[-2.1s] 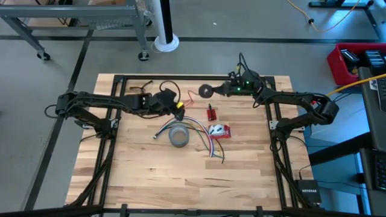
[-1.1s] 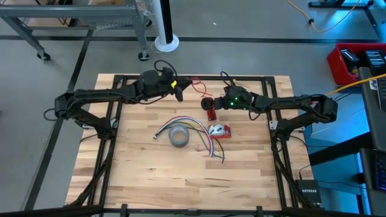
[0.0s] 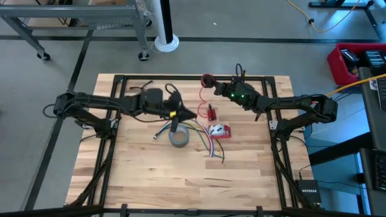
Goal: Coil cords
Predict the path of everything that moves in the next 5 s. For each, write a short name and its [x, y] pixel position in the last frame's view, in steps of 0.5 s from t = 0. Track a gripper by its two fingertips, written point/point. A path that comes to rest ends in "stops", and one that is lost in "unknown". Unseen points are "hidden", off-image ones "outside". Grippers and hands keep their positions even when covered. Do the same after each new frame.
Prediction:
black wire spool: [207, 81] [203, 84] [207, 89] [207, 100] [207, 112] [208, 115] [207, 113] [205, 114] [203, 119] stops
thin red wire: [203, 101] [194, 105] [205, 103] [203, 105] [201, 107] [202, 108] [204, 108] [205, 108] [203, 107] stops
robot's left gripper: [197, 117]/[197, 118] [191, 122]/[192, 123] [181, 100]/[182, 101] [190, 106]/[191, 108] [196, 109]/[197, 111] [203, 114]/[204, 116] [205, 116]/[205, 116] [201, 103]/[201, 103] [197, 104]/[197, 104] [185, 105]/[185, 105] [158, 95]/[158, 95]
robot's right gripper: [213, 81]/[213, 81] [209, 82]/[209, 82] [212, 87]/[212, 87] [211, 100]/[211, 99] [212, 108]/[212, 108] [212, 113]/[212, 112] [211, 112]/[211, 111] [211, 112]/[211, 111] [211, 112]/[211, 111] [211, 111]/[211, 110] [233, 104]/[233, 103]

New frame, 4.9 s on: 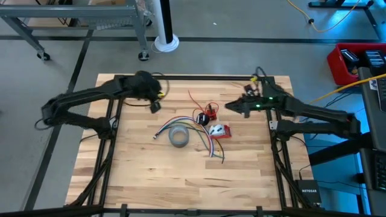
robot's left gripper: [163, 95]/[163, 95] [159, 104]/[159, 104] [172, 105]/[172, 105] [186, 110]/[186, 110] [187, 111]/[187, 111] [186, 112]/[186, 112] [183, 115]/[183, 115] stops
robot's right gripper: [226, 106]/[226, 105] [241, 105]/[241, 105] [225, 105]/[225, 105] [213, 109]/[214, 110] [214, 108]/[215, 109] [203, 117]/[206, 119] [206, 116]/[209, 117] [204, 119]/[207, 120] [203, 117]/[206, 118] [199, 120]/[202, 121] [197, 117]/[198, 118]

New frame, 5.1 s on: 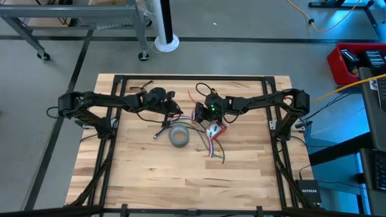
black wire spool: [200, 116] [200, 99] [214, 66] [222, 67] [234, 81] [229, 91] [225, 100] [221, 108] stops
thin red wire: [200, 105] [202, 105] [207, 99] [212, 94] [216, 97] [215, 100] [214, 103] stops
robot's left gripper: [183, 112]/[183, 112] [180, 98]/[180, 98] [188, 92]/[188, 92] [191, 96]/[191, 96] [191, 96]/[191, 96] [195, 109]/[195, 109] [207, 107]/[207, 107] [211, 109]/[211, 109] [211, 108]/[211, 111] [214, 109]/[214, 112] [216, 109]/[216, 111]
robot's right gripper: [197, 118]/[198, 118] [200, 102]/[200, 102] [215, 69]/[215, 69] [217, 69]/[218, 69] [240, 89]/[240, 89] [238, 100]/[238, 100] [228, 107]/[228, 107] [223, 113]/[223, 113] stops

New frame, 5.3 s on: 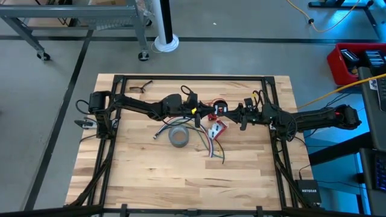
black wire spool: [221, 108] [220, 107] [218, 109] [215, 112] [214, 117] [214, 120] [214, 120] [214, 120] [214, 118] [216, 113] [219, 103]
robot's left gripper: [216, 108]/[216, 109] [215, 108]/[215, 108] [212, 101]/[212, 101] [209, 109]/[209, 109] [209, 120]/[209, 120] [209, 121]/[209, 121] [209, 121]/[209, 121] [210, 121]/[210, 121] [210, 117]/[210, 119] [208, 108]/[208, 111] [201, 115]/[201, 117]
robot's right gripper: [223, 114]/[223, 114] [223, 114]/[223, 113] [226, 112]/[225, 110] [230, 108]/[230, 107] [225, 116]/[225, 114] [222, 120]/[221, 118] [220, 120]/[219, 118] [219, 119]/[219, 119] [219, 118]/[219, 118] [220, 113]/[220, 113] [227, 101]/[227, 101]

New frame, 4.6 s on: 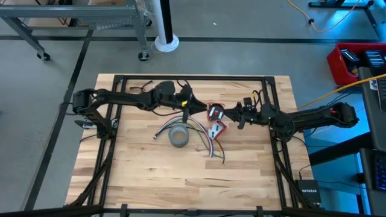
black wire spool: [216, 112] [220, 101] [223, 93] [224, 93] [224, 93] [224, 93] [224, 93] [224, 94] [224, 95] [223, 99] [219, 108]
thin red wire: [210, 107] [213, 105] [216, 104] [217, 103] [217, 103] [217, 103] [217, 103] [216, 103] [213, 102] [209, 102] [204, 102]
robot's left gripper: [207, 106]/[207, 109] [203, 114]/[204, 117] [209, 102]/[210, 106] [214, 108]/[215, 111] [219, 108]/[221, 111] [219, 105]/[220, 108] [219, 106]/[220, 109] [219, 107]/[220, 108] [217, 108]/[217, 108] [205, 104]/[205, 104] [199, 105]/[199, 105]
robot's right gripper: [221, 111]/[221, 111] [227, 99]/[227, 99] [228, 94]/[228, 94] [229, 94]/[229, 94] [229, 94]/[229, 94] [229, 94]/[228, 94] [229, 94]/[229, 94] [229, 95]/[229, 95] [229, 95]/[229, 95] [230, 99]/[230, 99] [225, 109]/[225, 109]

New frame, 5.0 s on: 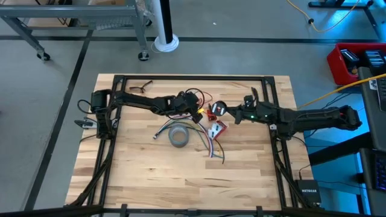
black wire spool: [219, 108] [217, 115] [218, 113] [219, 112] [221, 108] [221, 105] [219, 101] [217, 100] [213, 104] [213, 104] [211, 107]
robot's left gripper: [199, 105]/[199, 105] [196, 105]/[196, 105] [197, 107]/[197, 108] [194, 97]/[195, 97] [203, 89]/[203, 89] [208, 79]/[208, 79] [214, 93]/[215, 93] [216, 96]/[216, 96] [215, 92]/[215, 92] [213, 86]/[213, 86] [211, 81]/[211, 81]
robot's right gripper: [225, 109]/[225, 109] [222, 115]/[222, 115] [223, 112]/[223, 112] [223, 114]/[223, 114] [224, 107]/[224, 106] [224, 108]/[224, 108] [223, 102]/[223, 102] [219, 100]/[219, 100] [218, 101]/[218, 101] [218, 104]/[218, 104] [216, 107]/[216, 107]

